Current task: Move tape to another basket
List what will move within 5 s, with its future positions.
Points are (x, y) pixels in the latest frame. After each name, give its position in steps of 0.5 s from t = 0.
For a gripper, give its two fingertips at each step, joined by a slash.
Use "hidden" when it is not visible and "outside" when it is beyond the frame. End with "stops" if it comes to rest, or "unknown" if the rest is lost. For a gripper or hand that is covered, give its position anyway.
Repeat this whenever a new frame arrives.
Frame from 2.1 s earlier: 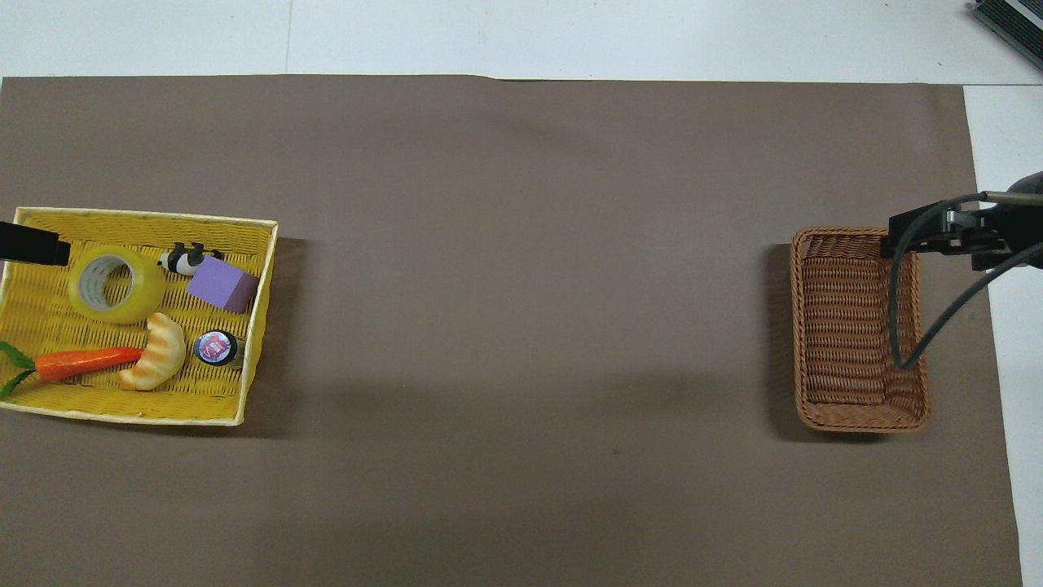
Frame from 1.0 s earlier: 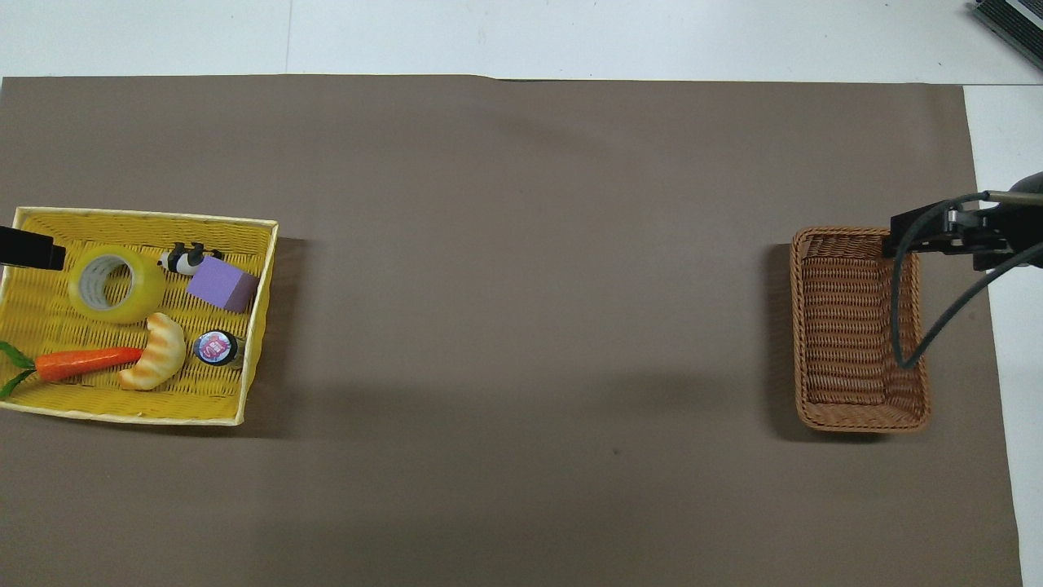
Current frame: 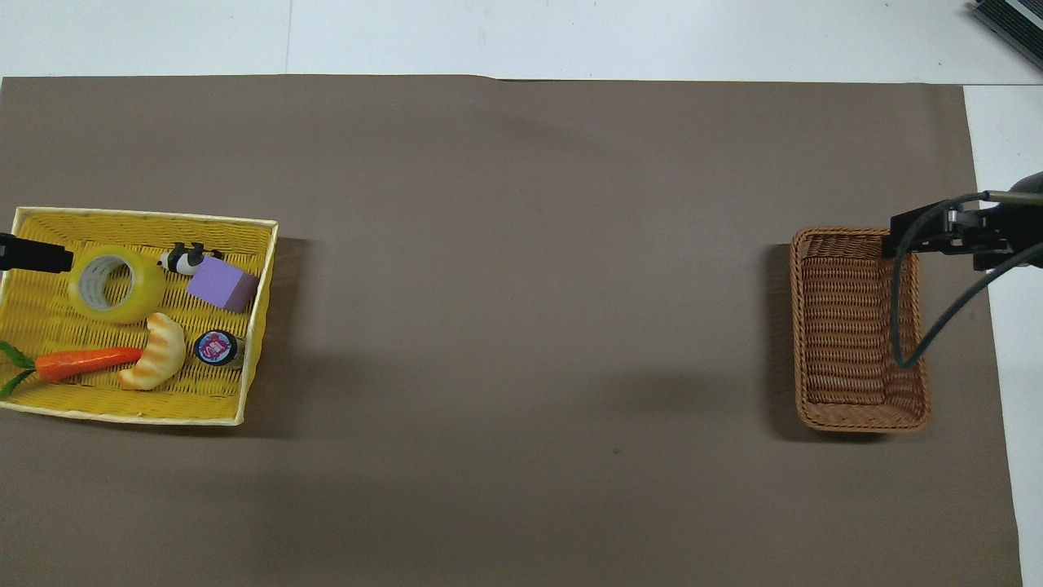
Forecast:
yellow tape roll: (117, 284) (117, 284) (117, 284) (117, 284) (118, 283) (121, 271) (127, 241) (243, 210) (377, 218) (433, 235) (511, 278)
robot's left gripper: (61, 260)/outside (60, 266)/outside (101, 265)/(35, 250) (101, 264)/(39, 252) (109, 277)/(65, 269) (91, 269)/(77, 266) (93, 226)/(78, 224) (224, 204)/(210, 204) (363, 223)/(348, 225) (431, 244)/(416, 247) (490, 283)/(475, 285)
robot's right gripper: (976, 259)/(889, 247) (976, 259)/(889, 247) (976, 259)/(889, 247) (976, 259)/(889, 247) (972, 268)/(882, 261) (962, 286)/(873, 278) (911, 316)/(833, 311) (826, 337)/(766, 336) (725, 342)/(684, 335) (623, 352)/(587, 342) (575, 331)/(538, 316)

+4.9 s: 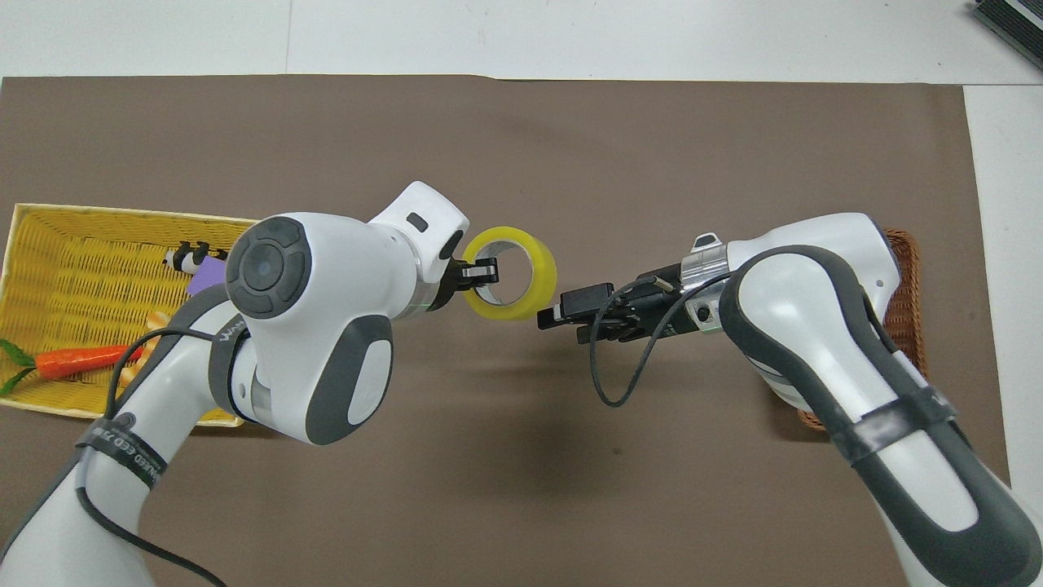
yellow tape roll: (507, 272) (535, 313) (535, 311) (535, 309) (554, 301) (608, 280) (671, 277) (782, 288) (831, 295) (853, 311) (857, 327)
robot's left gripper: (482, 275)/(467, 278) (507, 313)/(492, 315) (508, 315)/(493, 317) (501, 288)/(446, 299) (385, 236)/(321, 243) (247, 195)/(171, 193) (153, 219)/(59, 211) (137, 250)/(40, 241) (115, 269)/(13, 259) stops
robot's right gripper: (576, 335)/(540, 321) (575, 314)/(540, 298) (540, 315)/(527, 310) (533, 314)/(533, 314) (549, 306)/(549, 306) (603, 282)/(603, 282) (685, 285)/(685, 285) (789, 296)/(789, 296) (833, 302)/(833, 302) (858, 311)/(858, 311) (873, 330)/(851, 335)

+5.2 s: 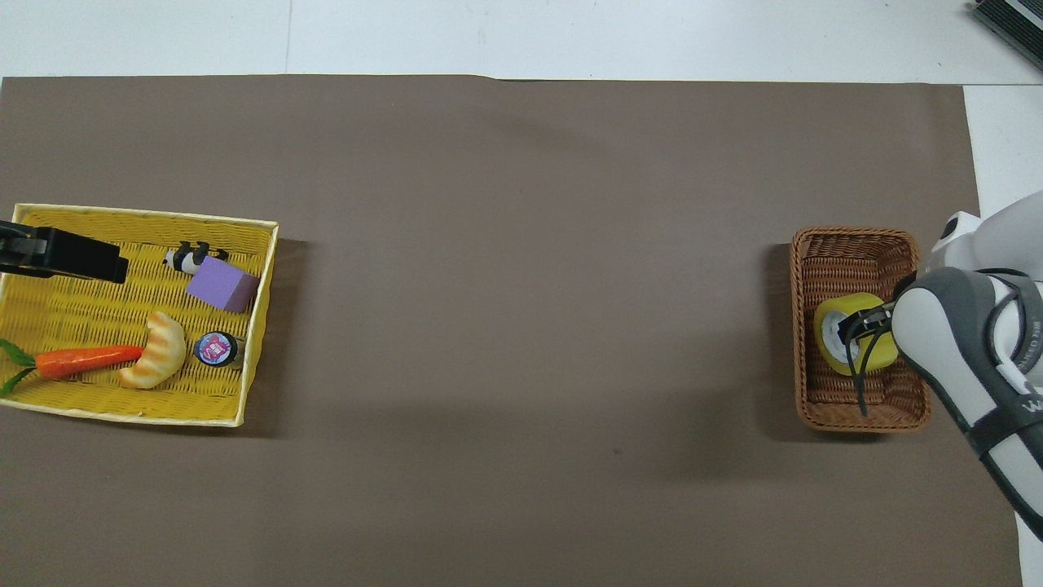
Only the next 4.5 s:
robot's right gripper: (884, 327)/(845, 337) (896, 330)/(841, 344) (915, 317)/(857, 336) (910, 271)/(844, 295) (851, 278)/(778, 291) (891, 256)/(815, 258) (953, 247)/(866, 245) (947, 252)/(861, 251) (949, 261)/(863, 259) (951, 261)/(865, 259)

